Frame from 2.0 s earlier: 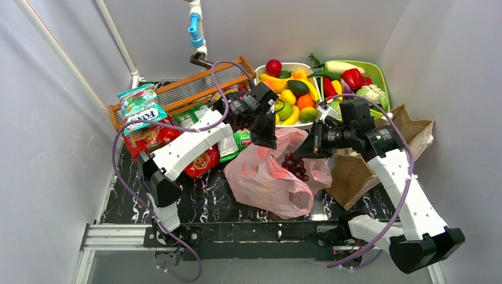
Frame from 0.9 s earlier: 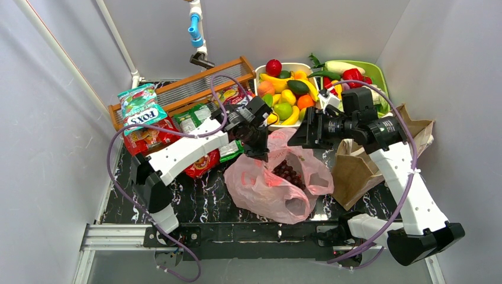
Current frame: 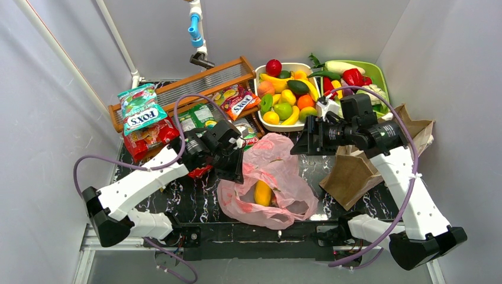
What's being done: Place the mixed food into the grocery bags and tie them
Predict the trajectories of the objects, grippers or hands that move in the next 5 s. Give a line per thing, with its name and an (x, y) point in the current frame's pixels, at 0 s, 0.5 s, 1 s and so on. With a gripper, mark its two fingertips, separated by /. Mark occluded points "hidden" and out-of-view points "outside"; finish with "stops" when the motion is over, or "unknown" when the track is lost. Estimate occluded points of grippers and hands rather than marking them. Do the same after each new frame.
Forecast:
brown grocery bag: (375, 158) (375, 158) (380, 160) (386, 165) (381, 163) stops
robot's right gripper: (291, 149)/(306, 152) (288, 132)/(305, 138) (332, 156)/(351, 166) (334, 125)/(350, 139) (332, 99)/(347, 112) (348, 100)/(359, 113) (349, 101)/(359, 112) (349, 101)/(359, 113) (352, 106)/(356, 111) (354, 108)/(355, 109) (357, 101)/(358, 103)

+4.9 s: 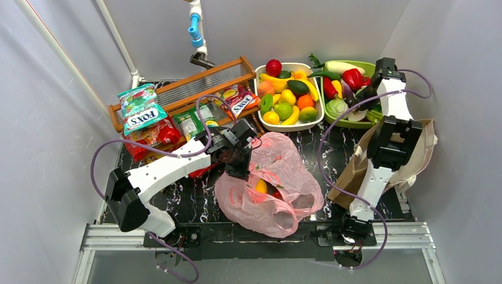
white and brown mushroom: (358, 114) (355, 105) (341, 101) (313, 106) (293, 126) (282, 153) (282, 159) (284, 160) (286, 161) stops
robot's left gripper: (250, 179)/(250, 179) (254, 176)/(254, 176) (257, 171)/(257, 171) (260, 166)/(260, 166) (263, 162)/(263, 162) (268, 157)/(268, 157) (269, 156)/(269, 156) (269, 154)/(269, 154) (272, 153)/(272, 153) (271, 152)/(271, 152) (265, 159)/(265, 159)
robot's right gripper: (355, 107)/(356, 109) (354, 94)/(355, 96) (341, 92)/(343, 94) (312, 103)/(313, 105) (295, 127)/(296, 128) (285, 157)/(286, 157) (283, 166)/(284, 167) (284, 159)/(286, 160) (286, 150)/(288, 150) (279, 148)/(295, 147) (282, 146)/(297, 143)

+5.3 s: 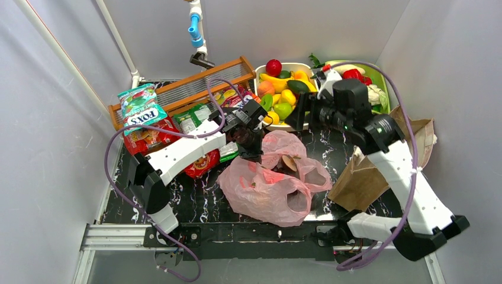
pale green cabbage: hidden (336, 109) (336, 109) (336, 109) (336, 109) (336, 109) (335, 108) (335, 107) (333, 105) (326, 104) (312, 124)
robot's right gripper: (286, 117)/(304, 117) (305, 91)/(327, 96) (325, 92)/(344, 102) (333, 96)/(350, 109) (331, 102)/(347, 115) (333, 101)/(348, 114) (333, 102)/(344, 113) (336, 106)/(340, 110) (337, 95)/(342, 101) (324, 102)/(330, 109) (312, 120)/(318, 124)

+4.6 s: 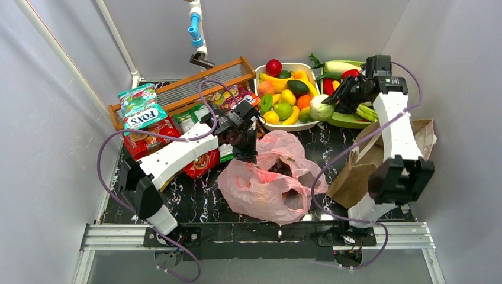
pale green cabbage: (322, 107) (308, 130) (294, 150) (286, 165) (283, 174) hidden (272, 179) hidden hidden hidden hidden
robot's right gripper: (324, 102)/(331, 108) (313, 120)/(319, 124) (296, 146)/(301, 148) (285, 162)/(291, 164) (280, 174)/(287, 176) (261, 185)/(275, 186) (264, 177)/(281, 176) (260, 183)/(275, 180) (267, 172)/(283, 166) (286, 195)/(304, 191) (282, 187)/(301, 184)

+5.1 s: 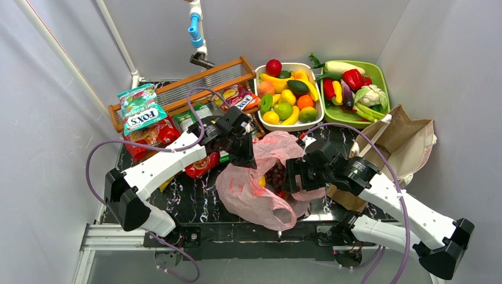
pink plastic bag: (267, 182) (266, 181) (264, 180) (262, 180) (258, 188) (264, 189) (263, 189) (273, 181) (284, 177) (286, 179) (286, 182)
dark red grape bunch: (277, 177) (275, 177) (274, 178) (273, 179) (269, 186) (277, 187) (278, 187) (282, 189) (288, 190) (293, 193) (294, 194)
yellow mango: (260, 182) (260, 181) (258, 180) (257, 179) (254, 184) hidden hidden hidden hidden (286, 170) (287, 171)
red watermelon slice: (280, 195) (280, 195) hidden hidden (269, 205) (278, 203) (278, 203) (282, 199) (288, 200) stops
white and brown mushroom: hidden hidden hidden hidden (274, 159) (280, 164) (282, 166) (288, 168) (301, 171) (309, 173) (308, 173)
robot's left gripper: (258, 167)/(258, 167) (258, 165)/(258, 165) (260, 159)/(260, 159) (249, 156)/(258, 156) (226, 158)/(250, 159) (229, 192)/(253, 198) (246, 200)/(272, 204) (259, 197)/(261, 197) (265, 155)/(265, 155) (272, 144)/(285, 148) (257, 163)/(285, 171)
robot's right gripper: (282, 187)/(301, 184) (277, 190)/(291, 187) (277, 193)/(283, 191) (277, 181)/(277, 181) (277, 169)/(277, 169) (282, 170)/(282, 170) (285, 173)/(285, 173) (287, 175)/(287, 175) (309, 175)/(309, 175) (322, 180)/(322, 180) (307, 176)/(307, 176)

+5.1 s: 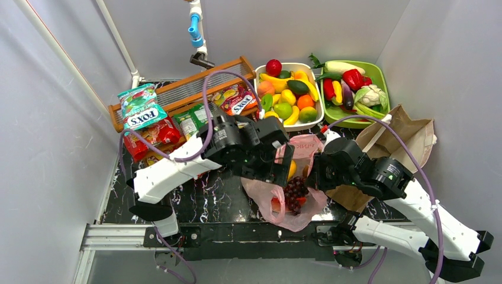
pink plastic bag: (286, 182) (287, 183) (288, 180) (289, 177) (286, 177) (268, 188) (257, 194) (253, 199) (253, 201) stops
dark red grape bunch: (294, 195) (294, 195) hidden hidden hidden (266, 203) (267, 209) (264, 216) (263, 220) (262, 223) (261, 224)
yellow mango: (288, 171) hidden hidden hidden hidden hidden (259, 201) (259, 203) (260, 205) stops
red watermelon slice: (288, 203) (290, 203) (294, 201) (298, 199) (300, 198) hidden hidden hidden hidden hidden hidden
robot's left gripper: (259, 178)/(288, 186) (263, 210)/(292, 219) (271, 209)/(289, 217) (286, 215)/(286, 215) (286, 187)/(286, 187) (254, 147)/(254, 147) (271, 162)/(271, 162) (249, 172)/(259, 175) (231, 183)/(240, 188) (249, 220)/(254, 227) (256, 202)/(266, 212)
robot's right gripper: (305, 181)/(305, 181) (304, 181)/(304, 181) (305, 180)/(305, 180) (306, 181)/(306, 181) (307, 167)/(307, 167) (310, 153)/(310, 153) (287, 161)/(287, 161) (270, 170)/(270, 170) (262, 175)/(262, 175) (269, 183)/(269, 183) (271, 191)/(271, 191)

